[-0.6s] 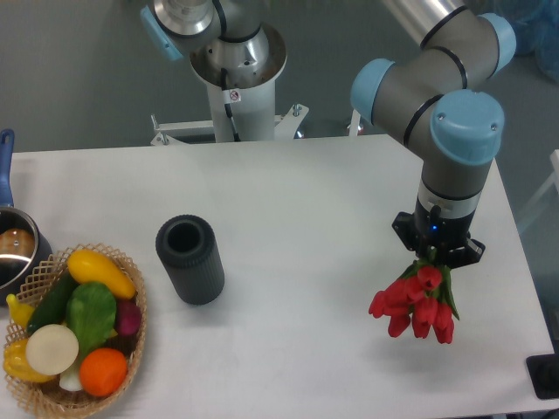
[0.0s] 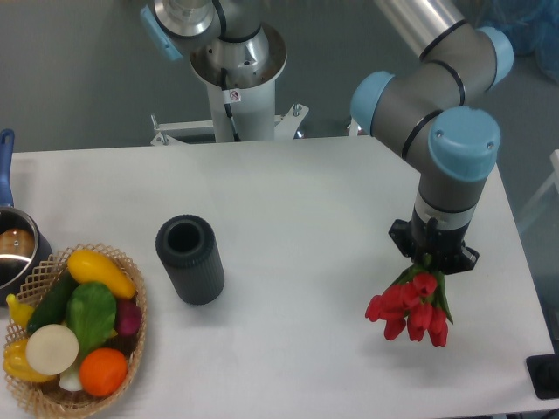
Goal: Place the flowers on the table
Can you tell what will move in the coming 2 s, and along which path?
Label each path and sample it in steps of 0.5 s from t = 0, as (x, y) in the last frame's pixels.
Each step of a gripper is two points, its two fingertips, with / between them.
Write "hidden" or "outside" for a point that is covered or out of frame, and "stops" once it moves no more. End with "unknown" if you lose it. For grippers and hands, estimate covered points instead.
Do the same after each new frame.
red tulip bouquet: (411, 302) (396, 312) (381, 315) (366, 318) (358, 319)
robot gripper: (424, 261)/(435, 264) (407, 273)/(418, 277) (383, 270)/(410, 281) (358, 268)/(401, 285) (345, 266)/(397, 287)

